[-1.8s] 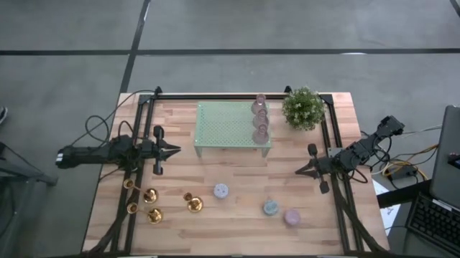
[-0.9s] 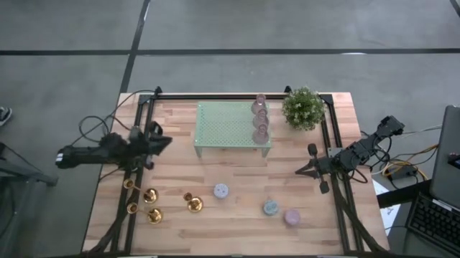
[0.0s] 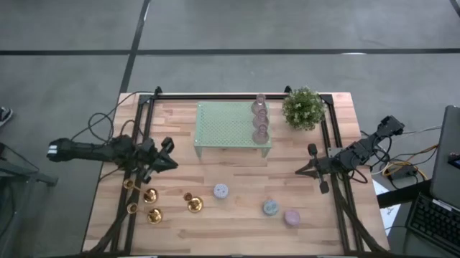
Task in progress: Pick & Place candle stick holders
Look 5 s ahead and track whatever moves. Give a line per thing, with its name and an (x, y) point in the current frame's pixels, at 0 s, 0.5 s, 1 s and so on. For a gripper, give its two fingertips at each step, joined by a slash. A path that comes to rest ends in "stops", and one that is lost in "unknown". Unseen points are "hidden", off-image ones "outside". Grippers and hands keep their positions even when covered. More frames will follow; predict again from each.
gold candlestick holder: (193, 202) (193, 202) (193, 202) (193, 202) (192, 204) (190, 206) (202, 183) (213, 161) (226, 131) (240, 100) (241, 99)
robot's left gripper: (179, 166)/(178, 168) (184, 179)/(179, 186) (184, 189)/(180, 196) (190, 196)/(185, 204) (197, 202)/(192, 210) (196, 206)/(195, 206) (197, 197)/(197, 198) (212, 158)/(212, 159) (232, 106)/(232, 106) (244, 85)/(245, 86) (248, 86)/(249, 87)

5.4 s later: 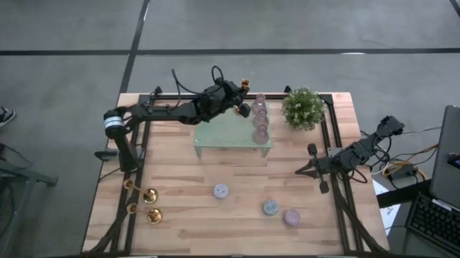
robot's left gripper: (247, 86)/(248, 87) (245, 91)/(247, 93) (231, 96)/(236, 103) (213, 138)/(214, 148) (195, 165)/(195, 176) (203, 172)/(203, 182) (219, 183)/(219, 200) (222, 186)/(222, 204) (223, 186)/(224, 204) stops

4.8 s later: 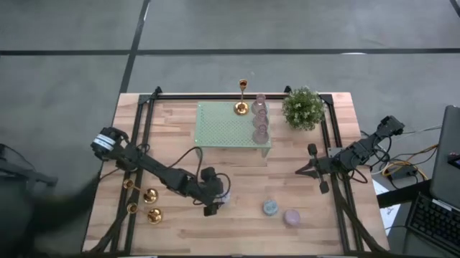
lavender round candle holder: (223, 196) (221, 197) (221, 198) (220, 197) (222, 190) (223, 168) (219, 125) (213, 104) (218, 105) stops
robot's left gripper: (225, 187)/(226, 204) (224, 190)/(225, 207) (228, 191)/(229, 208) (228, 192)/(229, 207) (231, 192)/(230, 207) (228, 162)/(230, 178) (221, 114)/(229, 125) (211, 96)/(222, 104) (215, 99)/(225, 108) (216, 101)/(226, 110) (214, 103)/(224, 112)

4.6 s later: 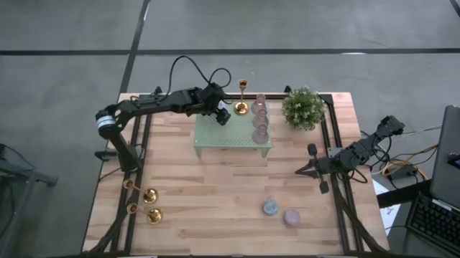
robot's left gripper: (216, 102)/(226, 110) (213, 103)/(224, 112) (212, 99)/(224, 109) (214, 96)/(225, 107) (219, 110)/(229, 125) (231, 143)/(236, 162) (245, 174)/(243, 195) (266, 186)/(264, 207) (278, 195)/(275, 215) (273, 197)/(271, 216) (273, 200)/(271, 219)

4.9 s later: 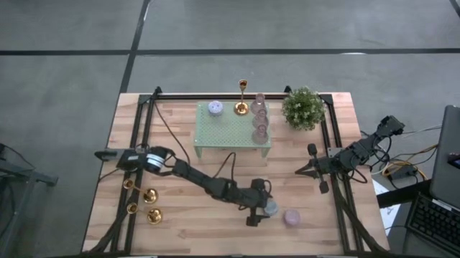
blue round candle holder: (270, 208) (271, 208) (271, 209) (272, 208) (270, 205) (256, 189) (225, 154) (208, 130) (213, 126) (215, 123) (215, 122)
robot's left gripper: (274, 199)/(271, 218) (273, 201)/(271, 219) (274, 203)/(272, 218) (275, 203)/(273, 218) (274, 199)/(272, 215) (261, 188)/(258, 206) (227, 147)/(230, 164) (201, 122)/(212, 132) (210, 121)/(221, 130) (212, 118)/(223, 126) (213, 118)/(224, 126)

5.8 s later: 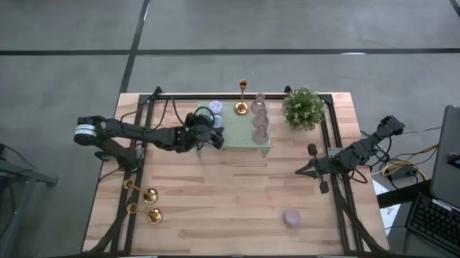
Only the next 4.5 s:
robot's left gripper: (212, 117)/(225, 127) (216, 114)/(229, 125) (222, 122)/(230, 132) (225, 140)/(225, 140) (214, 167)/(214, 167) (194, 168)/(194, 168) (187, 167)/(187, 167) stops
robot's right gripper: (295, 173)/(295, 173) (295, 173)/(295, 173) (295, 173)/(295, 173) (295, 173)/(295, 173) (295, 173)/(295, 173) (299, 168)/(299, 168) (299, 186)/(299, 185) (291, 206)/(289, 201) (297, 223)/(295, 209) (298, 227)/(295, 208)

